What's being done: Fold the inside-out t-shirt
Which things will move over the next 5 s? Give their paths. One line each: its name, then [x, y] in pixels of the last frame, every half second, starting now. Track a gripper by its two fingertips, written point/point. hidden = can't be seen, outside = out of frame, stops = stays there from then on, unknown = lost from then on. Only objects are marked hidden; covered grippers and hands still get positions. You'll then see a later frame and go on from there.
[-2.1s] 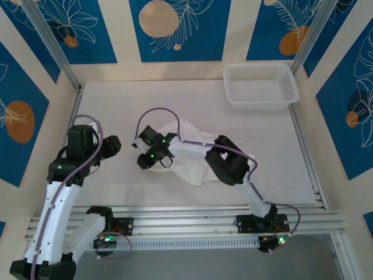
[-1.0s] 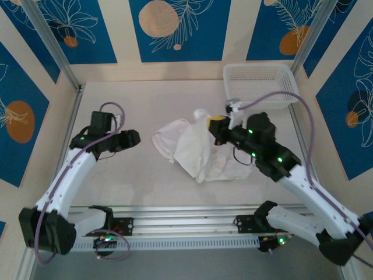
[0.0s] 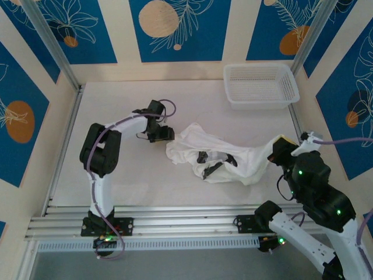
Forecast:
white t-shirt: [223, 155] [217, 151] [211, 148] [200, 146] [189, 145] [184, 145] stops
robot's left gripper: [162, 140]/[172, 139] [172, 138]/[182, 137] [167, 126]/[167, 126] [111, 75]/[111, 75] [134, 160]/[139, 157] [138, 154]/[148, 152] [142, 155]/[151, 154] [132, 144]/[132, 144] [123, 132]/[123, 132] [121, 136]/[126, 133] [126, 158]/[132, 156]
robot's right gripper: [280, 136]/[281, 136] [267, 138]/[268, 138] [262, 130]/[263, 131] [278, 51]/[278, 51] [246, 129]/[246, 130] [241, 144]/[241, 144] [238, 147]/[238, 147] [254, 134]/[254, 134] [263, 131]/[263, 132] [256, 132]/[256, 132] [249, 131]/[250, 131]

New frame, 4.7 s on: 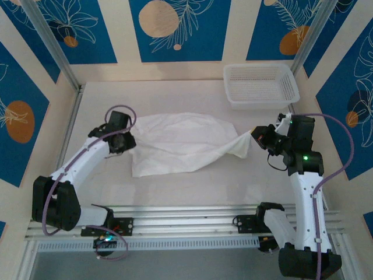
white t-shirt: [183, 143] [183, 144] [183, 143] [183, 113] [185, 100] [190, 112] [183, 96] [179, 104] [176, 119] [166, 97] [157, 78]
robot's left gripper: [124, 146]/[130, 143] [128, 154]/[135, 151] [133, 155]/[133, 155] [86, 77]/[86, 77] [56, 54]/[56, 54] [33, 50]/[33, 50] [58, 53]/[58, 53] [19, 57]/[19, 57] [44, 47]/[44, 47] [57, 16]/[57, 16] [103, 97]/[103, 97]
robot's right gripper: [252, 131]/[252, 131] [249, 132]/[250, 132] [249, 131]/[250, 131] [281, 76]/[281, 76] [318, 19]/[318, 20] outside outside [335, 11]/[335, 10] outside outside [208, 57]/[208, 57]

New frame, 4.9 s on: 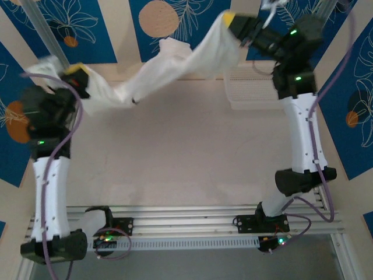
white t-shirt: [159, 71] [152, 105] [162, 132] [171, 146] [173, 149] [174, 149] [169, 143] stops
robot's left gripper: [83, 66]/[83, 66] [118, 144]/[118, 144] [104, 158]/[106, 156] [99, 155]/[104, 148] [121, 134]/[123, 132] [125, 124]/[125, 124] [125, 104]/[125, 104] [111, 93]/[116, 88] [113, 151]/[120, 145] [102, 172]/[111, 163] [98, 182]/[108, 172]
robot's right gripper: [224, 16]/[224, 16] [205, 123]/[205, 123] [239, 145]/[239, 145] [240, 144]/[249, 151] [248, 118]/[255, 124] [225, 141]/[226, 142] [211, 149]/[211, 149] [234, 140]/[239, 145] [230, 160]/[235, 165] [232, 161]/[238, 167] [231, 167]/[232, 169]

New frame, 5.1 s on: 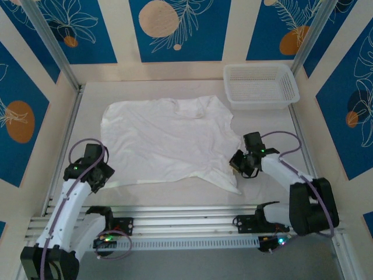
white t-shirt: [170, 142] [174, 144] [177, 145] [177, 145] [179, 147] [181, 141] [177, 135] [178, 133] [178, 133] [178, 133] [178, 139]
robot's left gripper: [97, 183]/[106, 173] [103, 196]/[113, 186] [111, 199]/[118, 188] [112, 198]/[113, 196] [106, 191]/[106, 191] [105, 159]/[105, 159] [106, 150]/[106, 150] [107, 148]/[107, 148] [108, 146]/[113, 140] [118, 134]/[124, 130] [119, 158]/[121, 156]
robot's right gripper: [233, 165]/[233, 165] [246, 155]/[247, 155] [247, 155]/[247, 155] [247, 155]/[247, 155] [250, 162]/[251, 162] [251, 149]/[251, 150] [246, 134]/[246, 134] [243, 126]/[243, 127] [240, 130]/[246, 136] [246, 133]/[249, 136] [245, 145]/[247, 147]

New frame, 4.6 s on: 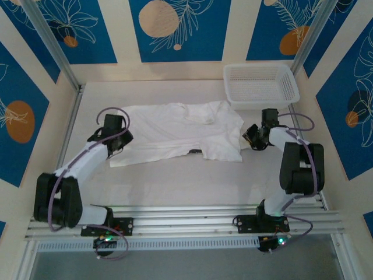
white t-shirt: [178, 133] [178, 141] [179, 149] [179, 153] [179, 153] [176, 168] [175, 172] [176, 170] stops
robot's left gripper: [122, 139]/[127, 136] [119, 160]/[121, 158] [118, 183]/[122, 179] [117, 142]/[125, 137] [133, 144]/[133, 144] [121, 160]/[121, 160] [115, 146]/[123, 140] [112, 151]/[121, 145] [109, 154]/[119, 148] [105, 145]/[114, 139] [100, 143]/[111, 137]
robot's right gripper: [245, 137]/[248, 140] [246, 150]/[247, 153] [252, 170]/[254, 175] [220, 138]/[230, 145] [230, 149]/[230, 150] [228, 165]/[228, 165] [216, 152]/[223, 156] [212, 137]/[212, 137] [215, 112]/[221, 117] [222, 134]/[230, 134] [219, 134]/[229, 133]

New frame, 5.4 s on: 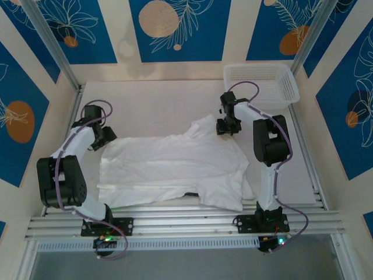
robot's left gripper: [100, 144]/[111, 138] [99, 140]/[109, 133] [109, 141]/[117, 138] [106, 141]/[106, 141] [112, 136]/[119, 134] [114, 140]/[114, 140] [107, 140]/[107, 140] [104, 143]/[108, 141] [111, 138]/[116, 135] [113, 138]/[114, 137] [106, 139]/[106, 139]
robot's right gripper: [221, 133]/[229, 133] [224, 126]/[224, 126] [221, 126]/[222, 126] [231, 128]/[231, 128] [230, 131]/[230, 131] [229, 129]/[229, 129] [233, 131]/[233, 131] stops

